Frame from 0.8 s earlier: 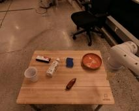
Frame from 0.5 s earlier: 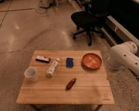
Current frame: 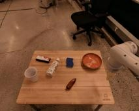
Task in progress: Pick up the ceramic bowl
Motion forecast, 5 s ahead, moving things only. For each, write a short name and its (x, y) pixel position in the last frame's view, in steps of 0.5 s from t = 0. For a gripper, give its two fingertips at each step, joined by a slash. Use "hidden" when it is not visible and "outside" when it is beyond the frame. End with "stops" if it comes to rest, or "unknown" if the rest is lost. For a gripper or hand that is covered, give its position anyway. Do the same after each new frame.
orange ceramic bowl: (92, 61) (92, 61) (92, 61) (92, 61) (92, 61) (92, 61) (92, 61) (92, 61) (92, 61) (92, 59) (90, 58)
robot's right gripper: (107, 79)/(103, 66) (107, 79)/(103, 66) (107, 79)/(103, 66) (105, 78)/(101, 65) (98, 73)/(94, 62) (96, 70)/(93, 60) (95, 71)/(92, 61) (94, 72)/(91, 63) (93, 68)/(92, 65) (93, 67)/(93, 66) (93, 64)/(92, 63)

